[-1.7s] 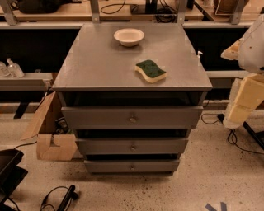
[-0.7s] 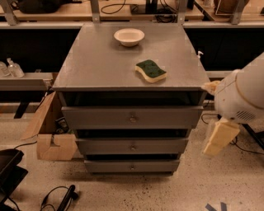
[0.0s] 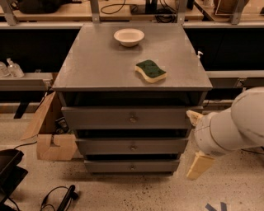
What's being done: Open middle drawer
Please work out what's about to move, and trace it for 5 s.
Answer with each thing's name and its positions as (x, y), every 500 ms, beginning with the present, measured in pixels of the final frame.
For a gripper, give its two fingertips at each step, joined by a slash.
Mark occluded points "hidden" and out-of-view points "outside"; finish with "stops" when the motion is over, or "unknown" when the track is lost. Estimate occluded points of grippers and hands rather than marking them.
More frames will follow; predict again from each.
white gripper with yellow fingers: (187, 112)/(190, 177) (179, 118)/(182, 181) (171, 123)/(174, 185) (163, 134)/(168, 192) (156, 145)/(161, 199) (152, 148)/(159, 197) (154, 144)/(160, 188) (153, 142)/(159, 185) (154, 138)/(159, 178) (154, 134)/(158, 172) (154, 134)/(157, 168)

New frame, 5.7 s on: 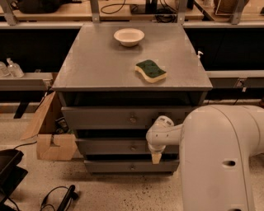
gray drawer with round knob: (132, 145) (132, 146) (132, 148) (132, 148) (132, 148) (132, 150) (132, 151) (132, 151) stops
white gripper with yellow fingers: (154, 134)/(156, 163) (155, 141)/(156, 158) (156, 147)/(157, 154) (157, 148)/(157, 155) (157, 148)/(157, 156) (156, 150)/(157, 158) (157, 152)/(157, 160) (157, 154)/(157, 162) (158, 155)/(158, 163) (159, 158)/(159, 165) (159, 158)/(159, 166)

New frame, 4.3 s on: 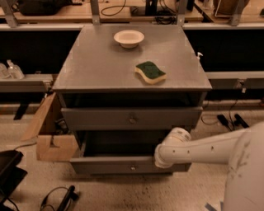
gray drawer with round knob: (132, 153) (132, 153) (132, 153) (132, 153) (132, 153) (132, 153) (132, 153) (132, 157) (132, 159) (132, 161) (132, 162)
white gripper with yellow fingers: (159, 158)/(159, 165) (159, 158)/(159, 166) (158, 157)/(158, 167) (156, 152)/(158, 173) (155, 145)/(160, 180) (156, 144)/(160, 183) (157, 147)/(158, 184) (159, 164)/(159, 181) (160, 171)/(159, 180) (160, 174)/(159, 183) (160, 176)/(160, 186)

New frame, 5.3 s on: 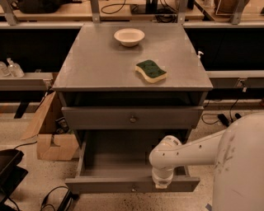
white gripper with yellow fingers: (161, 178)/(161, 188) (161, 178)/(161, 188) (161, 171)/(161, 197) (159, 164)/(160, 197) (153, 166)/(153, 173) (157, 161)/(158, 166) (161, 156)/(162, 160) (161, 157)/(162, 162) (160, 160)/(161, 165) (160, 166)/(160, 170) (160, 172)/(160, 176)

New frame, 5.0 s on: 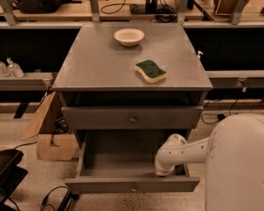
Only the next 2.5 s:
white gripper with yellow fingers: (160, 172)/(160, 176) (161, 177)/(161, 181) (162, 179)/(163, 183) stops

